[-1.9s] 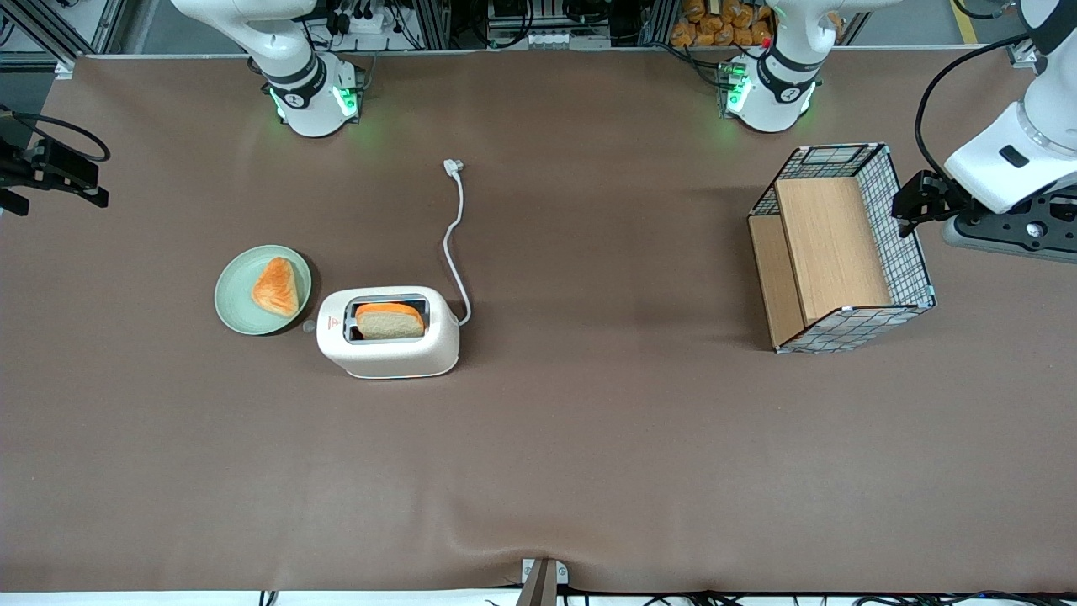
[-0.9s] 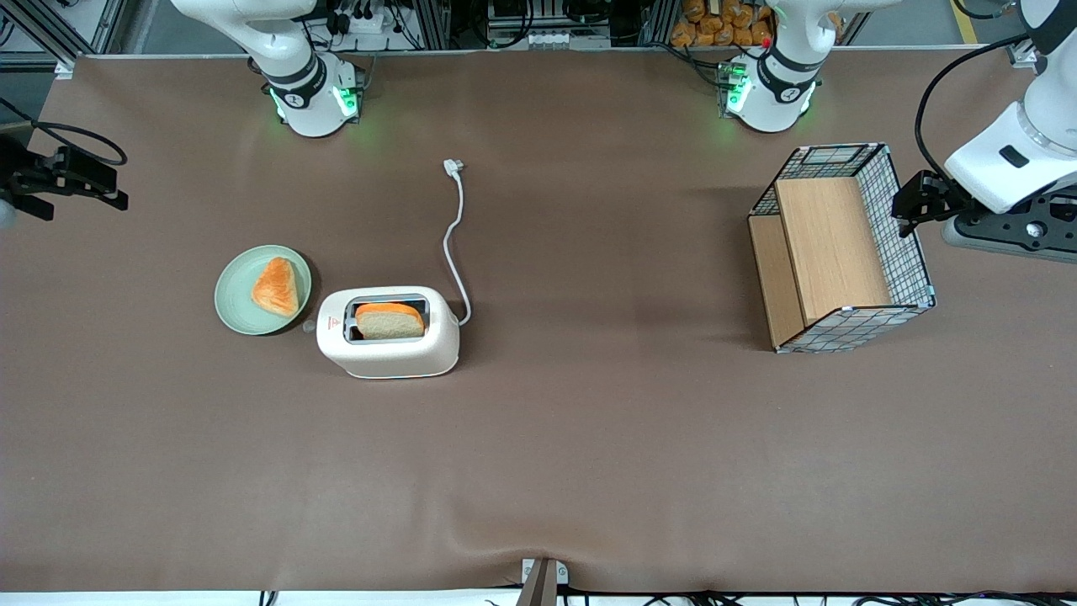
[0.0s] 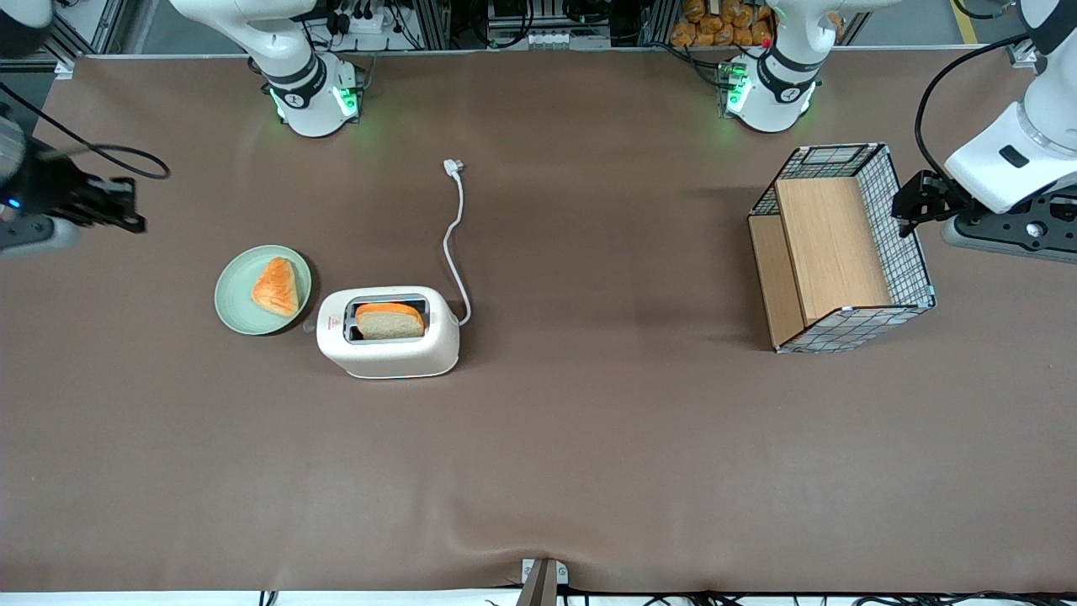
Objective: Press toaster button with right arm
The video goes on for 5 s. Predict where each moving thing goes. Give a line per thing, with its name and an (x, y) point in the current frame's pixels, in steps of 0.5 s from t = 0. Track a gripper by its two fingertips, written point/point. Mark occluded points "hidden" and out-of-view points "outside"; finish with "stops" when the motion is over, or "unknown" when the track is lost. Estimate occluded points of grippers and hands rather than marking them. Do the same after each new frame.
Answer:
gripper: (140, 226)/(143, 226) (184, 260)/(185, 260) (224, 276)/(224, 276) (242, 284)/(242, 283) (249, 294)/(249, 294) (267, 312)/(267, 312) (281, 323)/(282, 323) (297, 328)/(297, 328) (311, 330)/(311, 330) stops

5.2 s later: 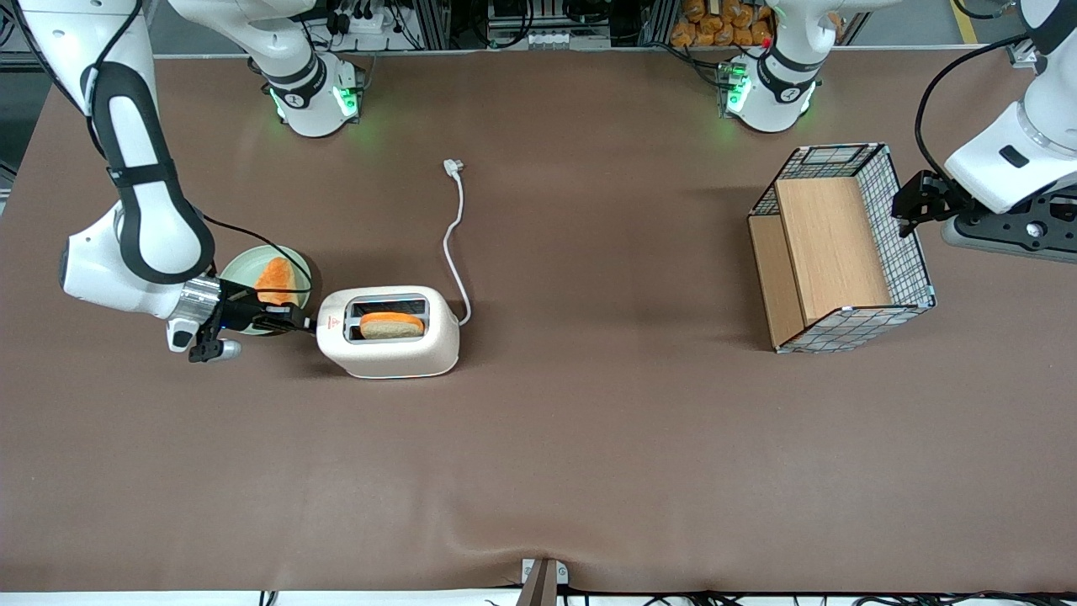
gripper: (321, 328)/(321, 328) (324, 330)/(324, 330) (327, 332)/(327, 332) (327, 333)/(328, 333) (327, 333)/(328, 333) (327, 333)/(327, 333) (310, 327)/(311, 327) (292, 316)/(292, 316) (228, 286)/(228, 286) (149, 241)/(152, 240) (73, 219)/(120, 213)

